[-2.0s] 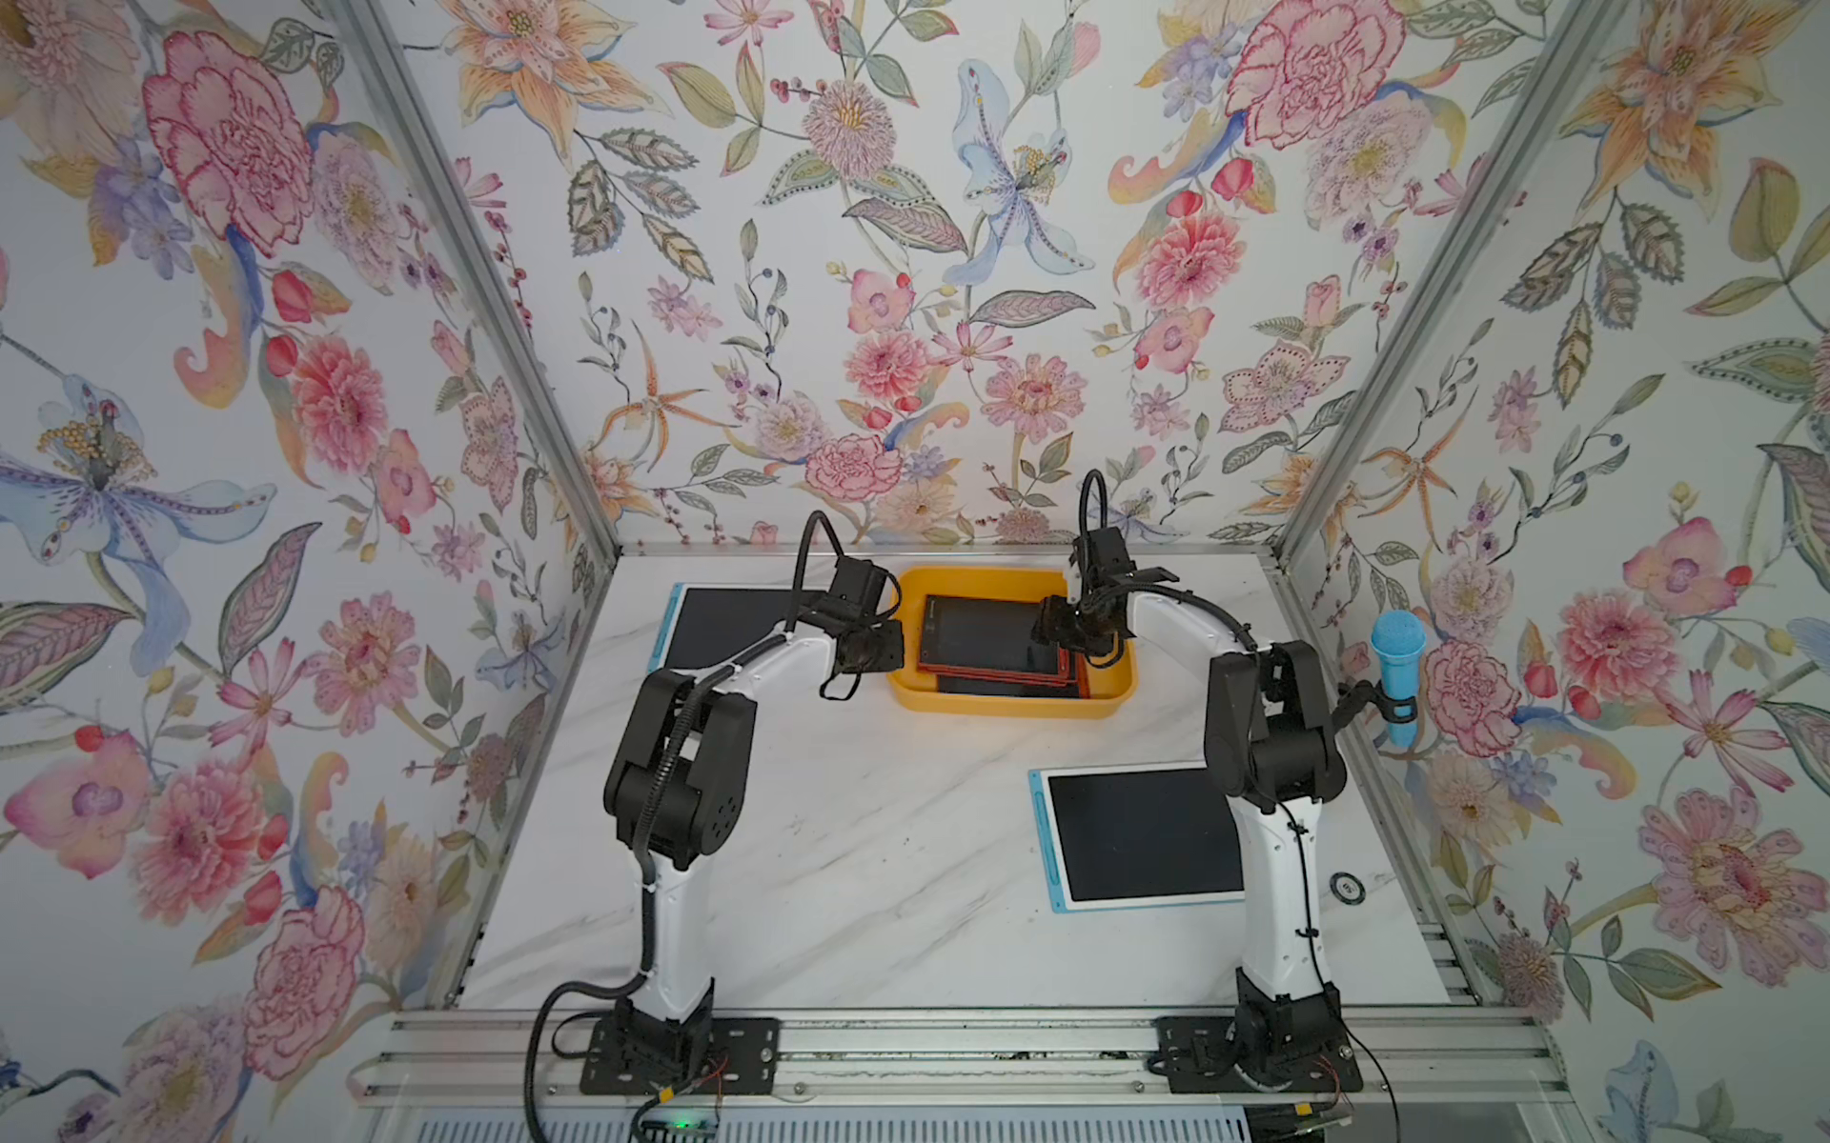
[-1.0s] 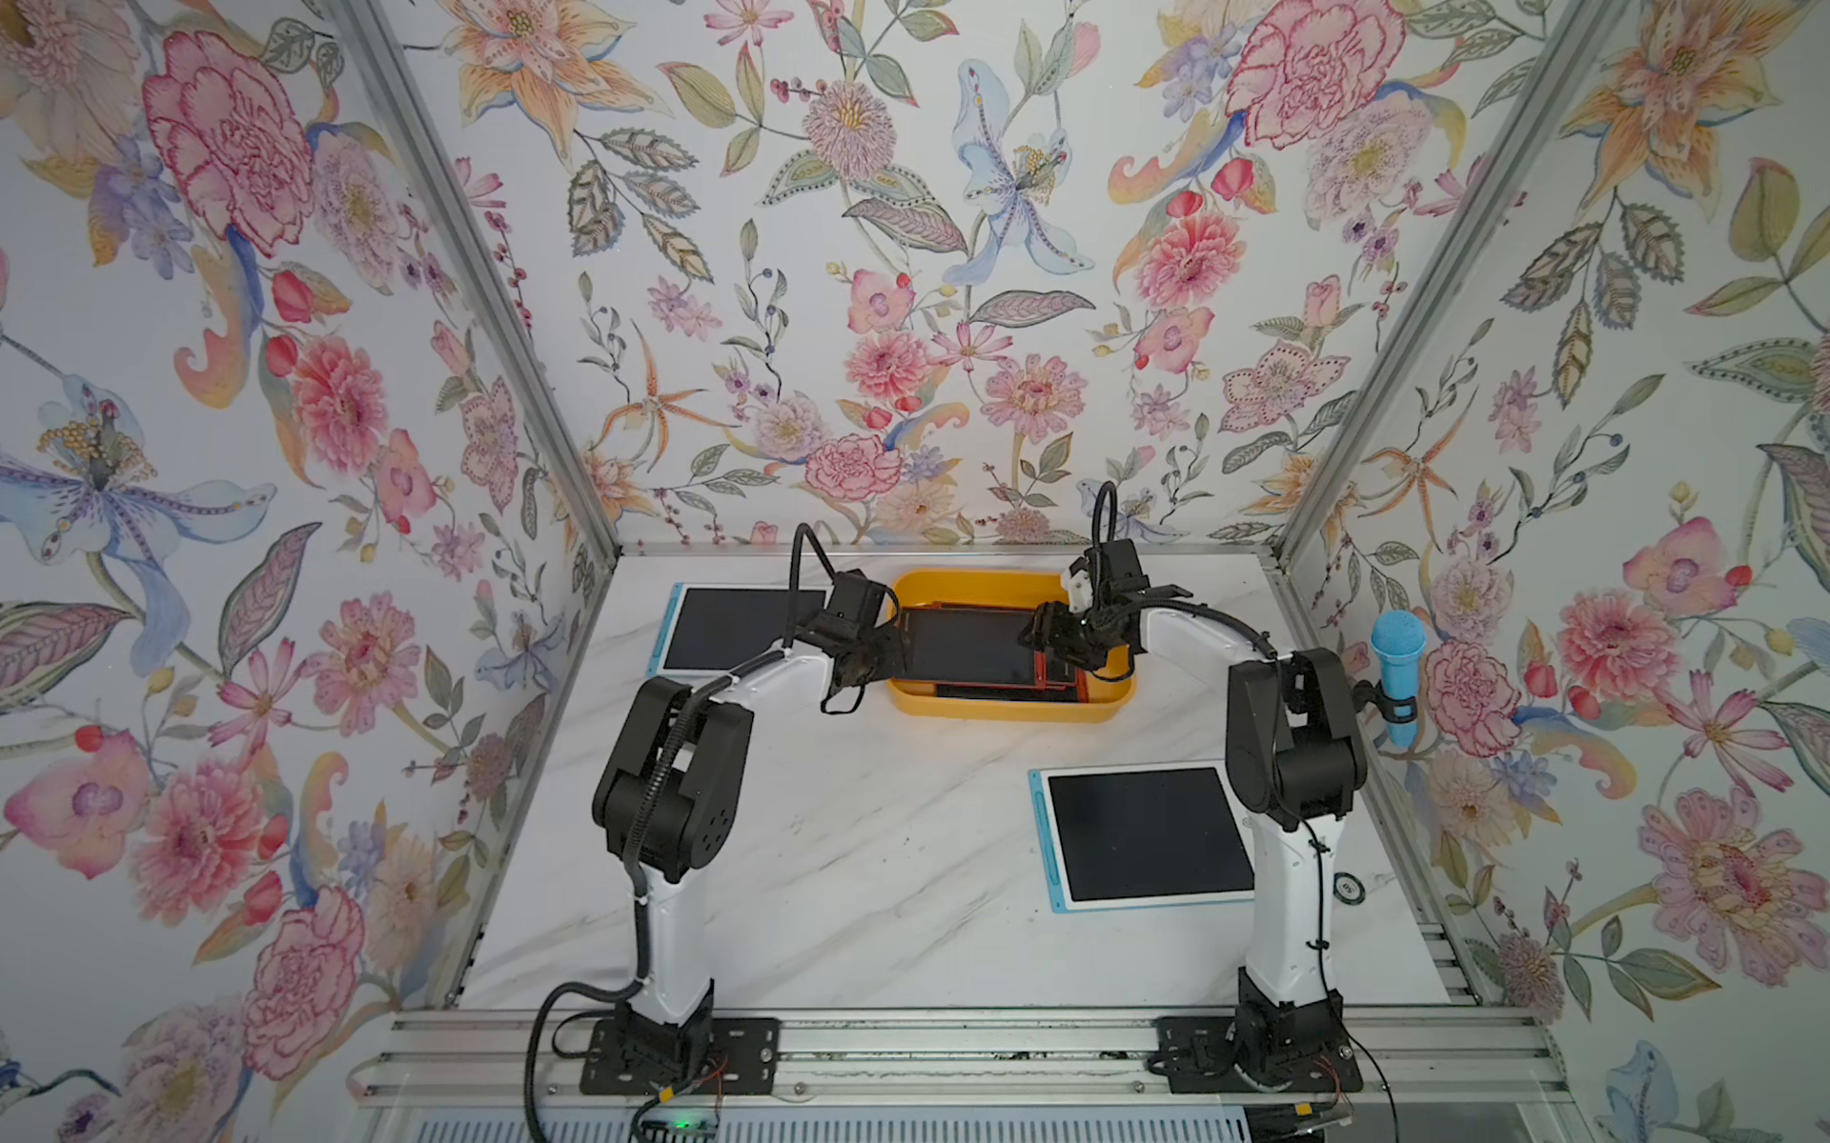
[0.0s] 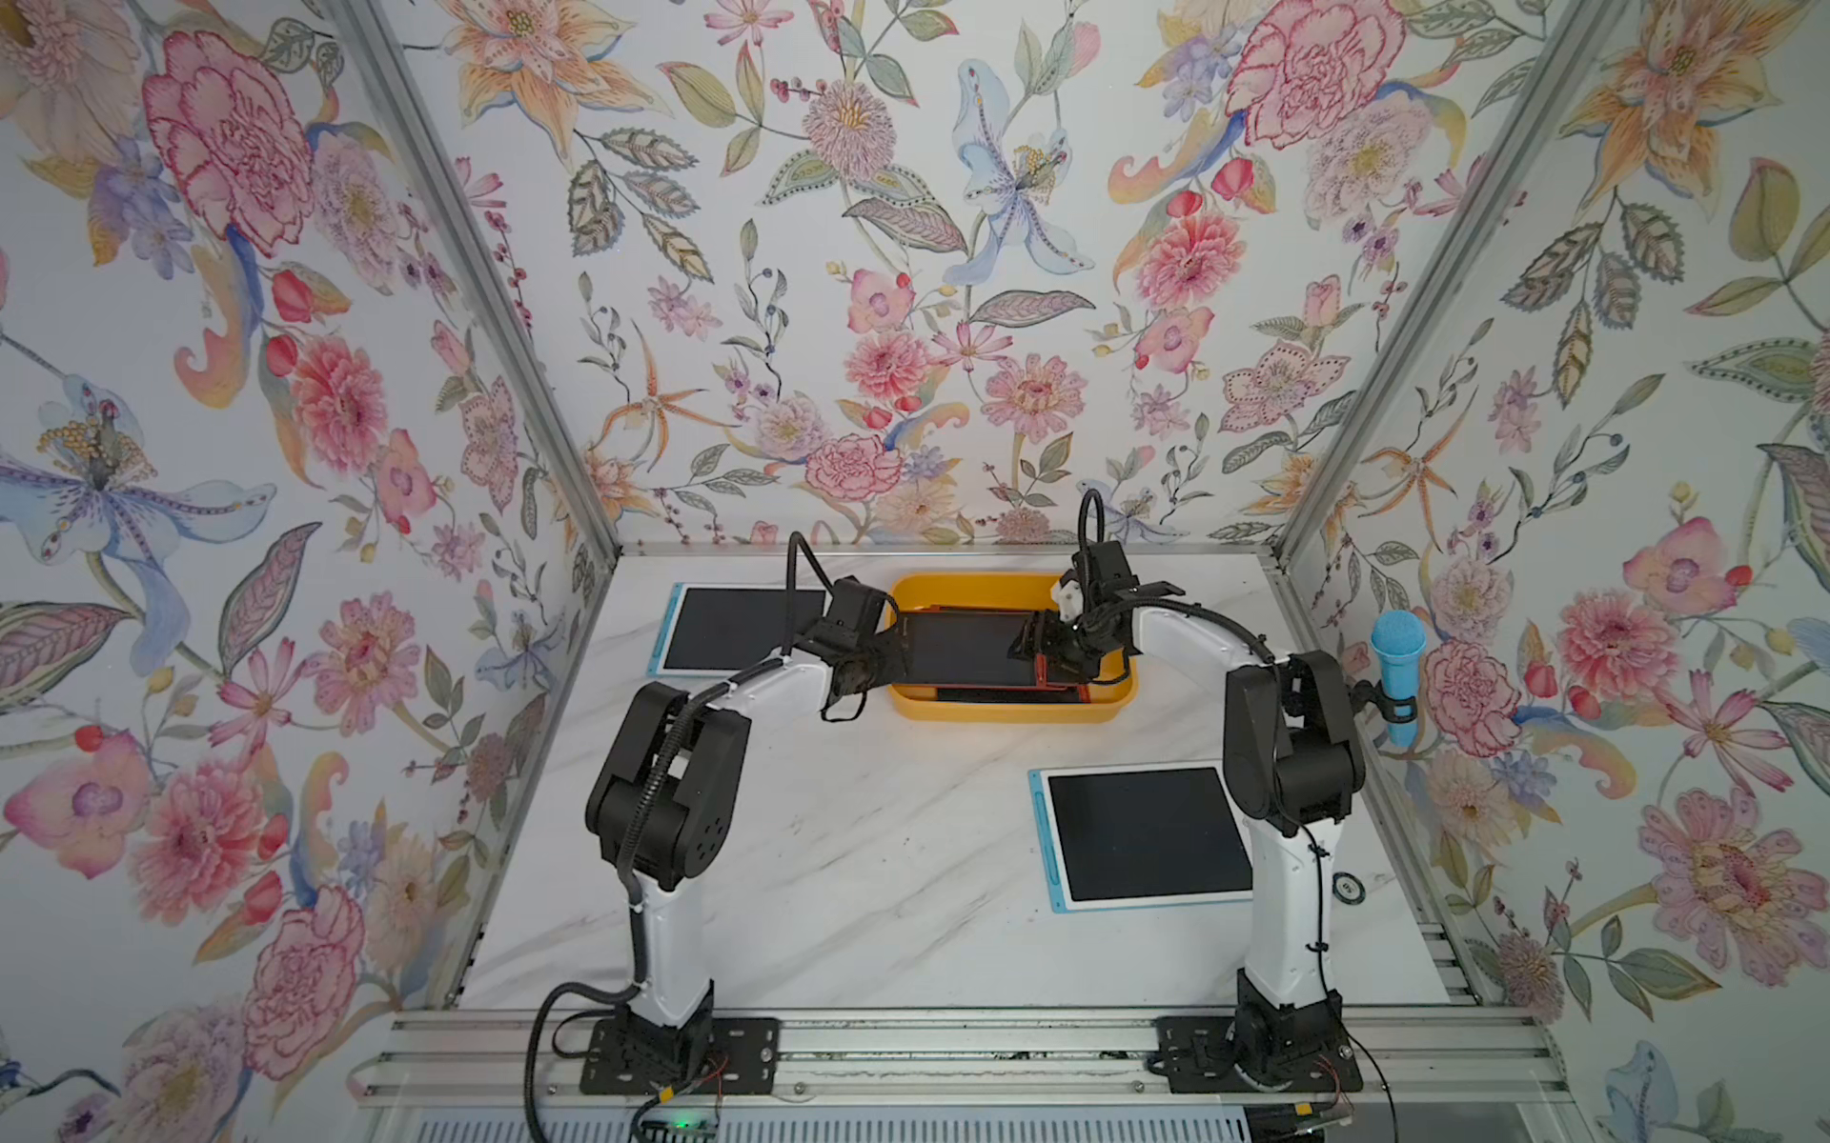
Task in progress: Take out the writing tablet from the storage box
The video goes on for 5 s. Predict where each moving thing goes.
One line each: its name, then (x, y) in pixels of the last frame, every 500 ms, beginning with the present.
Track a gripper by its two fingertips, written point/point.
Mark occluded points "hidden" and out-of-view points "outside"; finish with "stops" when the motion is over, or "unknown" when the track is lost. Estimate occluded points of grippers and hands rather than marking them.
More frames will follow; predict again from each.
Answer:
robot's right gripper: (1007, 653)/(1042, 669) (992, 601)/(1024, 623) (1014, 644)/(1065, 670) (1012, 666)/(1062, 692) (1000, 657)/(1045, 684) (996, 643)/(1038, 669) (1003, 626)/(1039, 649) (1019, 611)/(1044, 628) (1022, 616)/(1037, 627) (1027, 622)/(1034, 628) (1027, 631)/(1028, 632)

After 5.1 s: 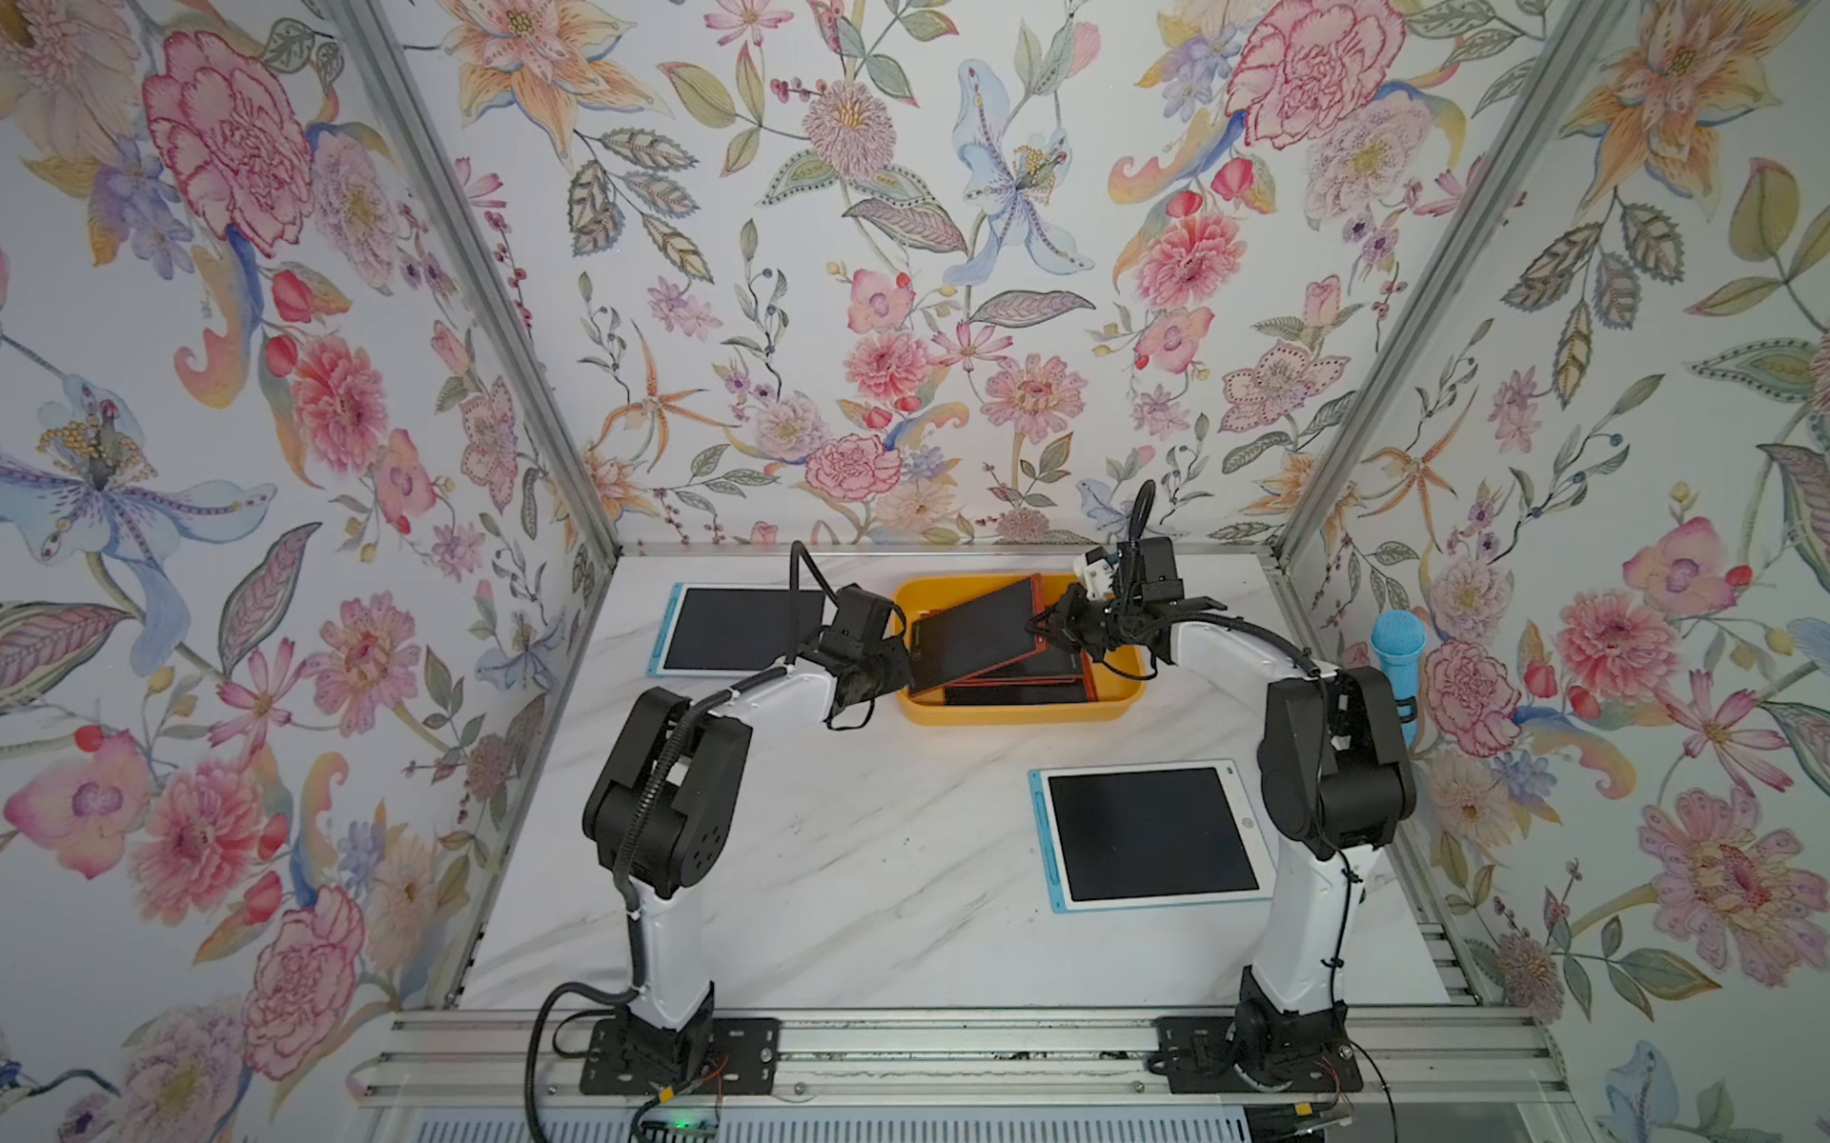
red writing tablet: (975, 634) (979, 636) (990, 631) (995, 629) (1000, 619) (1010, 615) (964, 601) (831, 643) (740, 703) (715, 727) (718, 732)
robot's left gripper: (896, 670)/(902, 668) (897, 675)/(903, 673) (897, 675)/(903, 673) (899, 671)/(905, 669) (900, 665)/(906, 663) (868, 627)/(917, 611) (806, 592)/(876, 568) (747, 641)/(820, 614) (726, 660)/(802, 635) (718, 667)/(793, 641) (719, 674)/(792, 648)
robot's right gripper: (1026, 625)/(1028, 626) (1029, 629)/(1030, 630) (1041, 623)/(1042, 624) (1045, 620)/(1046, 621) (1050, 610)/(1050, 611) (1058, 602)/(1059, 603) (1024, 591)/(1024, 591) (888, 632)/(889, 632) (795, 704)/(796, 705) (773, 722)/(774, 723) (770, 722)/(785, 736)

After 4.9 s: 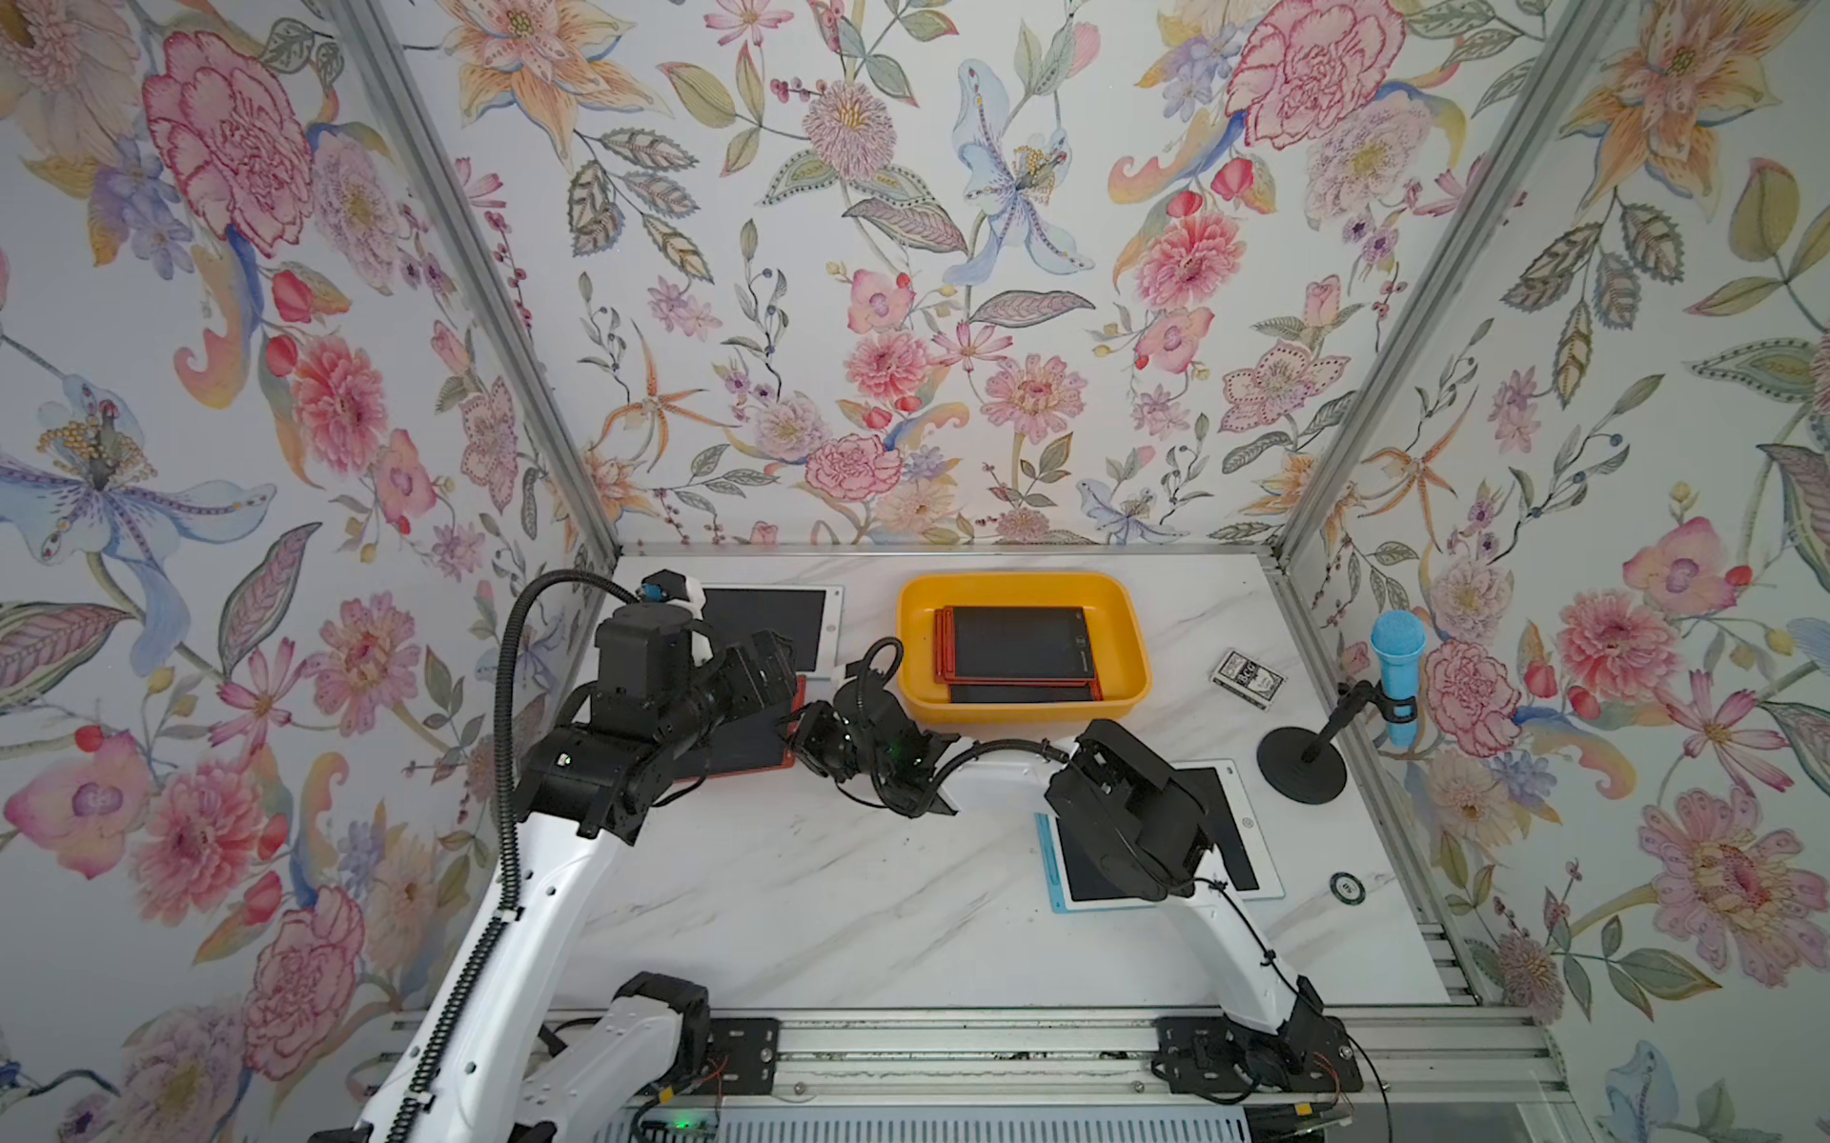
robot's left gripper: (718, 674)/(792, 647) (720, 677)/(793, 650) (722, 680)/(794, 653) (719, 683)/(790, 656) (715, 684)/(785, 656) (717, 658)/(785, 626) (858, 629)/(927, 610) (921, 605)/(988, 593) (944, 632)/(1007, 621) (953, 641)/(1015, 628) (954, 651)/(1015, 636)
robot's right gripper: (770, 724)/(783, 736) (766, 708)/(787, 726) (775, 721)/(799, 740) (766, 714)/(798, 733) (781, 715)/(818, 729) (894, 613)/(964, 625) (1124, 605)/(1188, 627) (1122, 646)/(1169, 658) (1129, 660)/(1153, 665) (1131, 649)/(1149, 651) (1128, 655)/(1134, 656)

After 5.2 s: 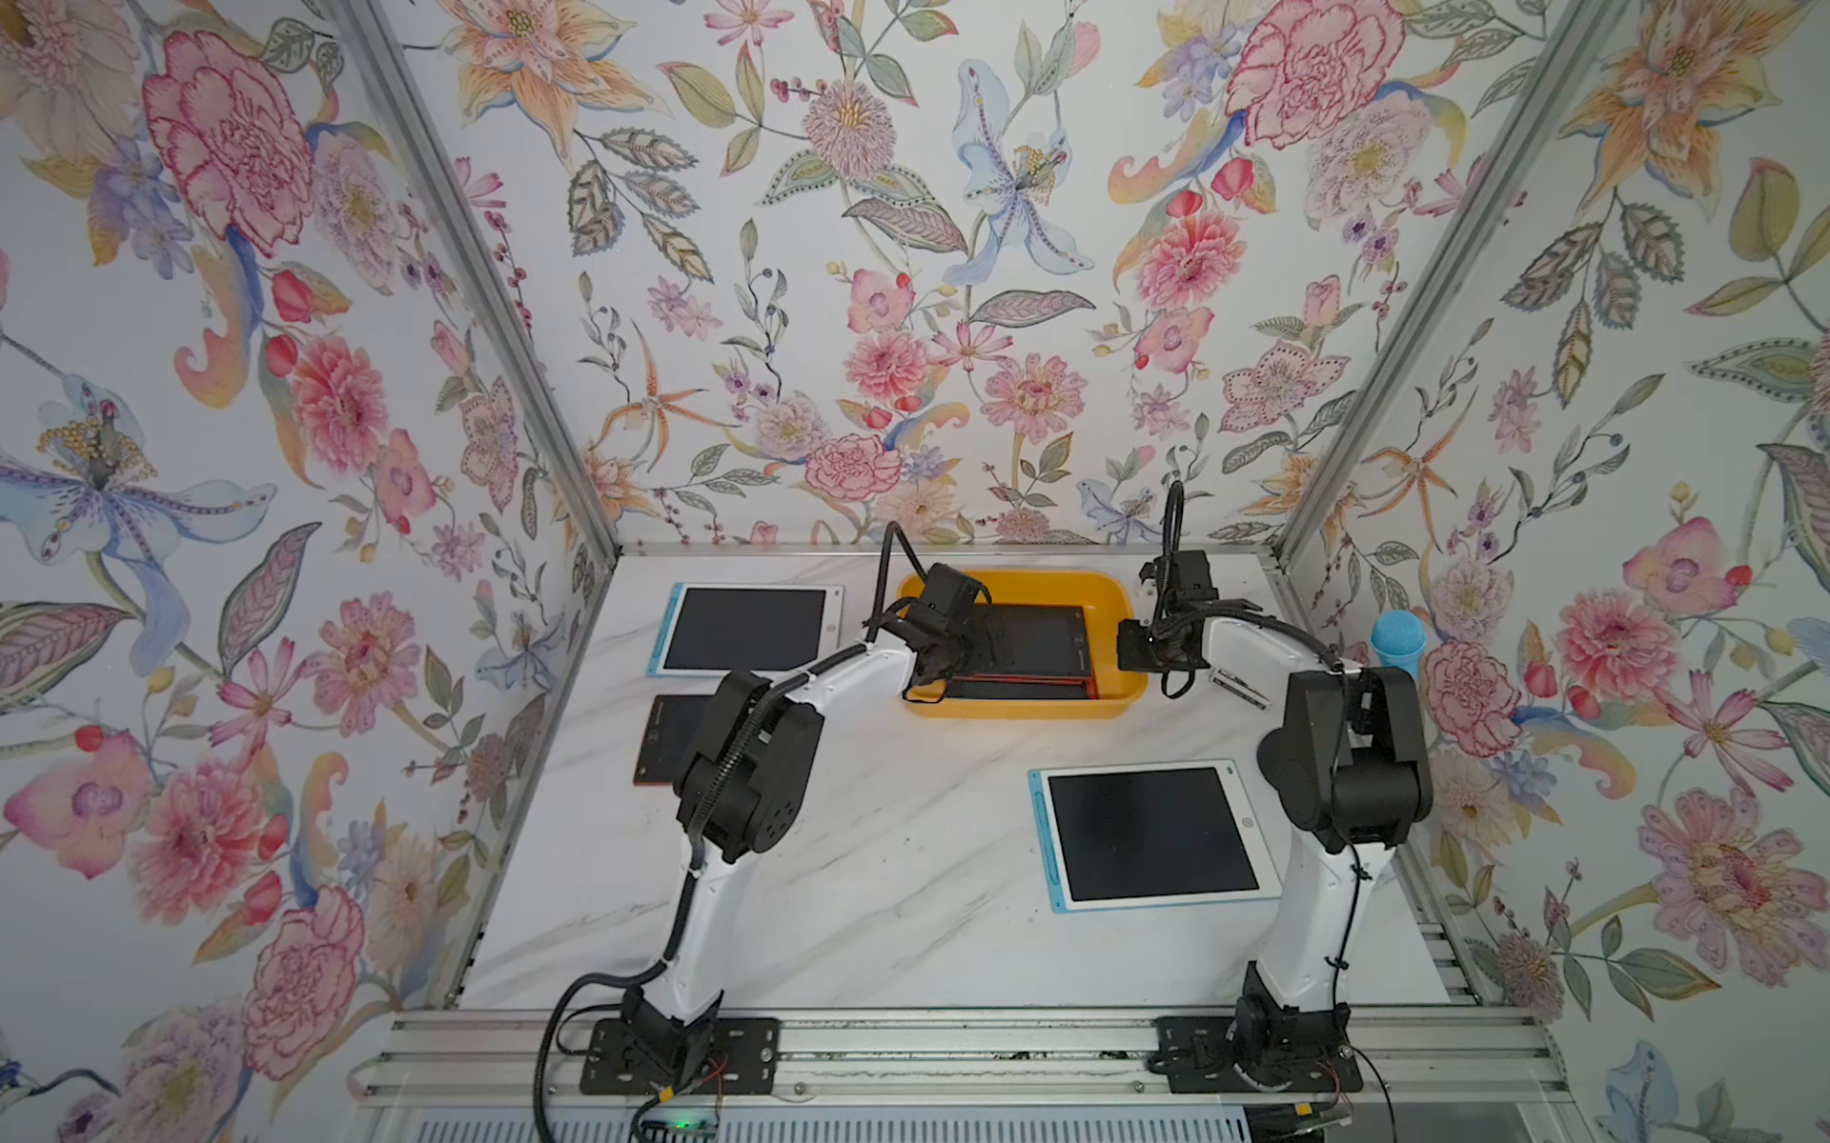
red writing tablet: (1012, 643) (1012, 643) (1012, 643) (1018, 643) (1029, 646) (1035, 649) (1040, 651) (1046, 654) (1056, 643) stops
robot's left gripper: (948, 660)/(1007, 645) (931, 639)/(991, 626) (932, 647)/(991, 636) (944, 639)/(1003, 628) (961, 641)/(1019, 631) (958, 647)/(1019, 641) (972, 652)/(1032, 644) (982, 659)/(1039, 640) (996, 627)/(1053, 601) (1054, 637)/(1110, 612) (1026, 645)/(1080, 619)

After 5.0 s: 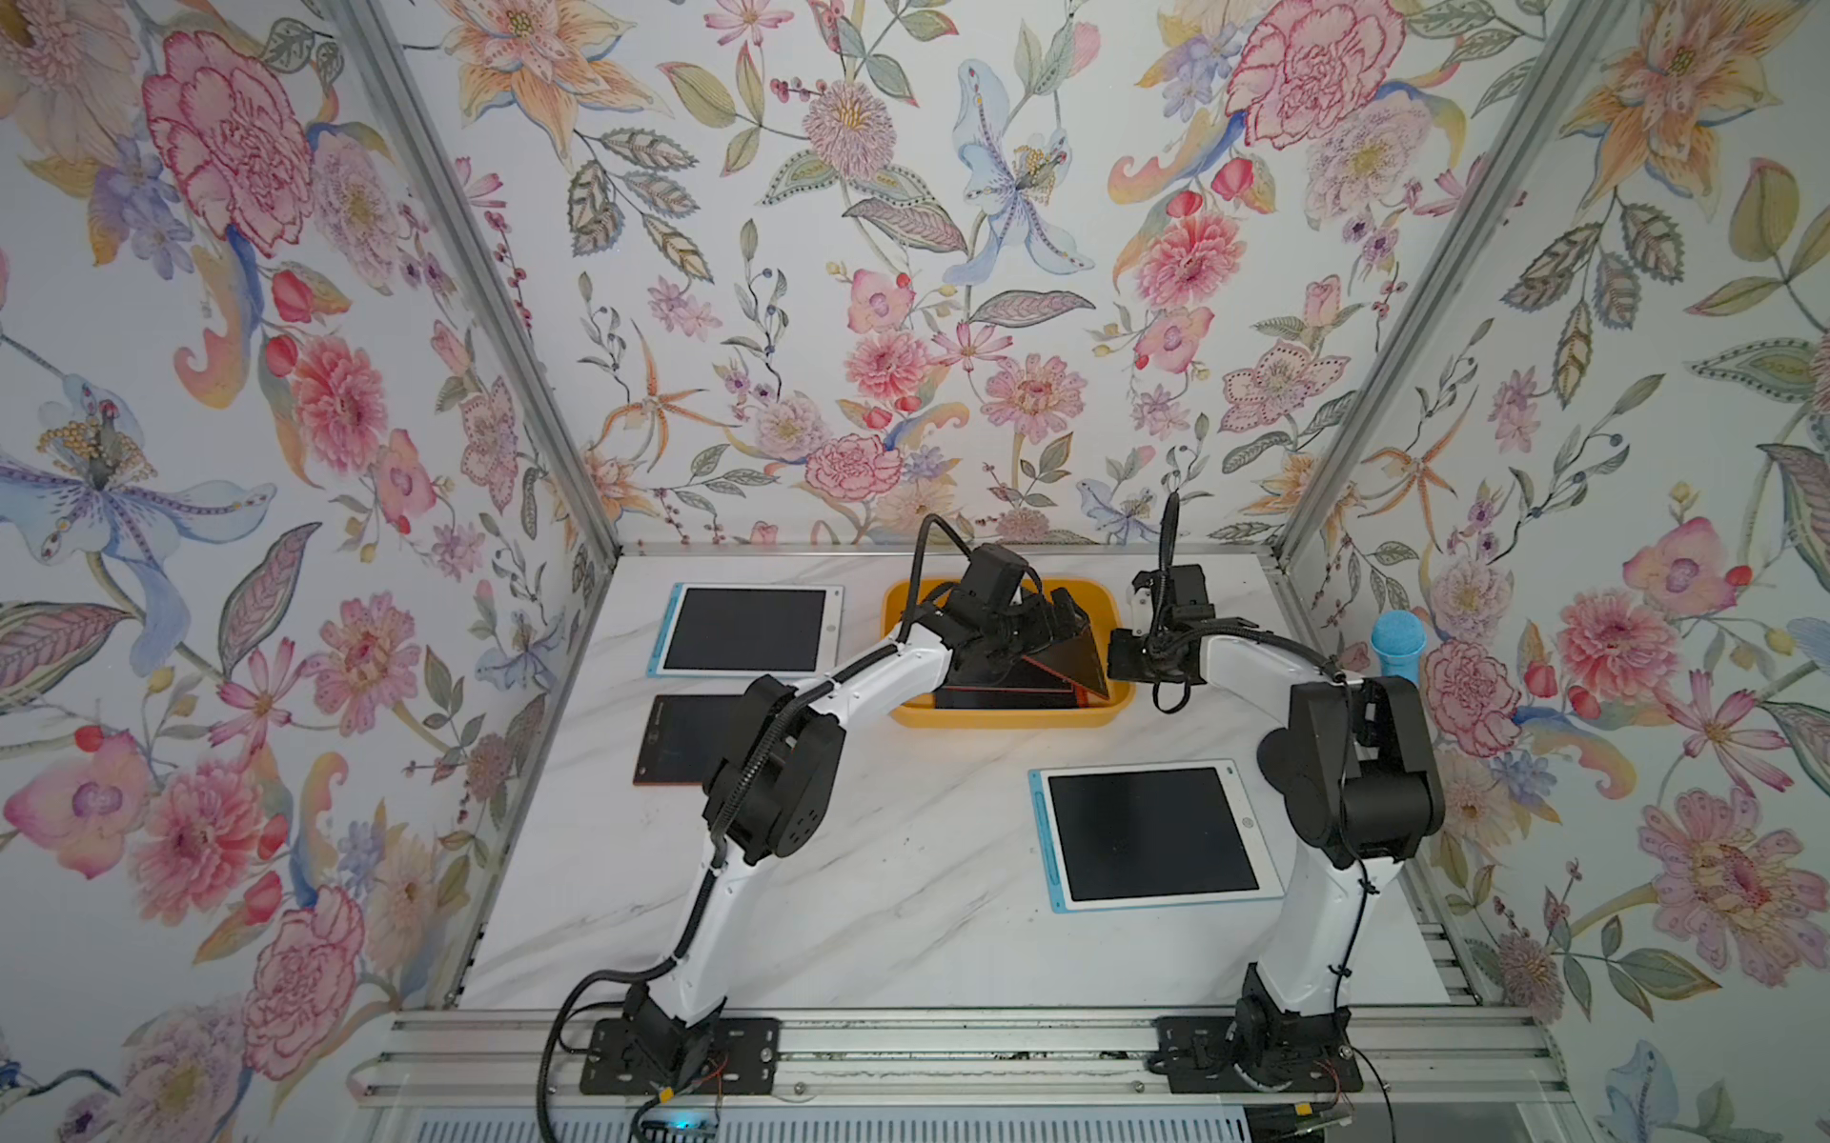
red writing tablet: (1061, 640) (1054, 641) (1047, 642) (1048, 643) (1050, 636) (1044, 620) (1025, 600) (1010, 589) (985, 606) (953, 668) (932, 760)
robot's left gripper: (1030, 643)/(1085, 617) (1000, 639)/(1054, 613) (987, 639)/(1032, 616) (995, 635)/(1014, 626) (1004, 625)/(1007, 623) (1000, 609)/(1003, 607) (976, 590)/(979, 588) (968, 578)/(971, 576) (925, 592)/(927, 589) (893, 671)/(896, 668) (869, 766)/(872, 764)
robot's right gripper: (1113, 662)/(1117, 663) (1114, 663)/(1117, 663) (1118, 664)/(1122, 665) (1122, 664)/(1126, 665) (1127, 666)/(1130, 666) (1134, 653)/(1137, 653) (1137, 641)/(1140, 641) (1129, 633)/(1150, 637) (1143, 591)/(1170, 595) (1088, 613)/(1151, 621) (1078, 656)/(1144, 668)

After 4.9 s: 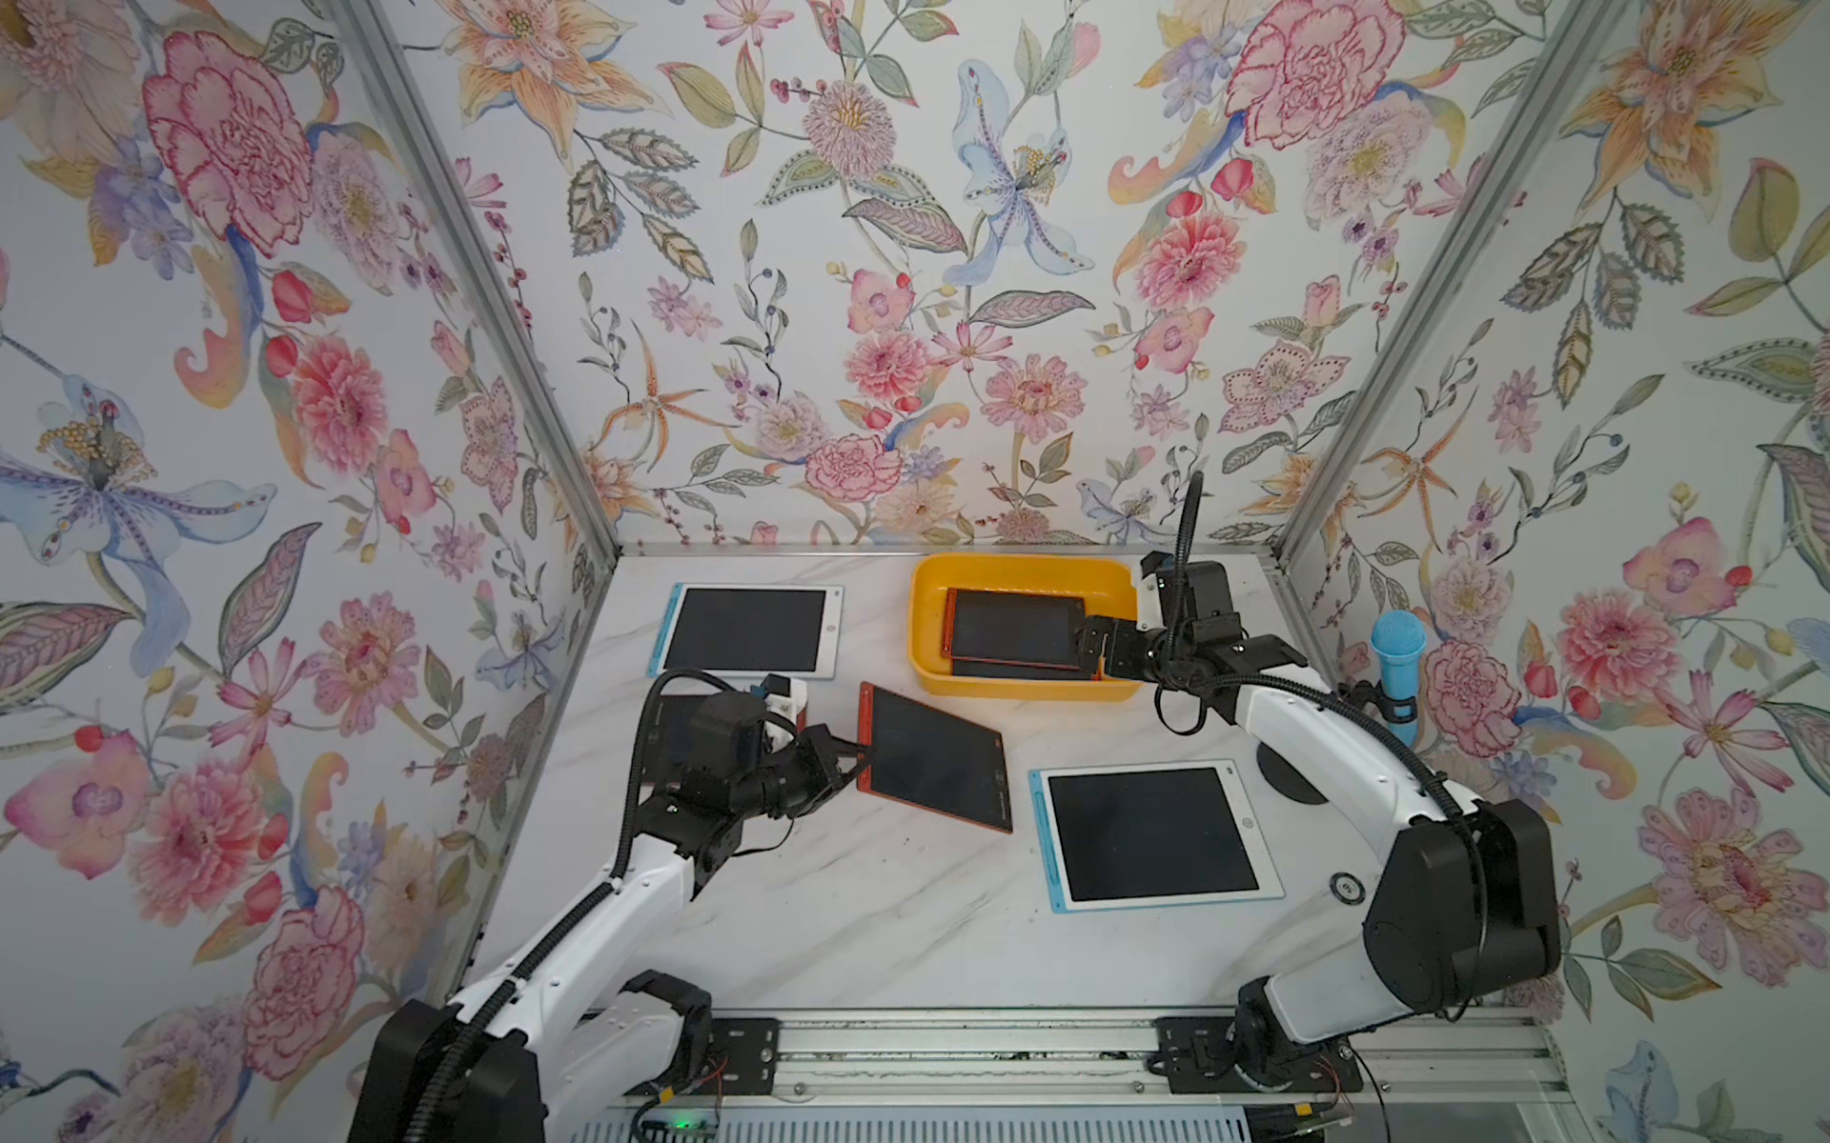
robot's left gripper: (870, 755)/(873, 753) (866, 777)/(868, 774) (862, 775)/(864, 773) (865, 768)/(869, 765) (851, 761)/(867, 746) (832, 773)/(854, 755) (791, 681)/(851, 655) (825, 629)/(888, 616) (876, 621)/(930, 617) (904, 626)/(929, 625) (913, 629)/(926, 628)
robot's right gripper: (1076, 641)/(1141, 652) (1083, 681)/(1147, 698) (1090, 685)/(1155, 703) (1091, 689)/(1156, 708) (1101, 691)/(1165, 711) (1103, 688)/(1166, 709) (1087, 644)/(1151, 663) (1056, 619)/(1115, 635) (1047, 632)/(1102, 647) stops

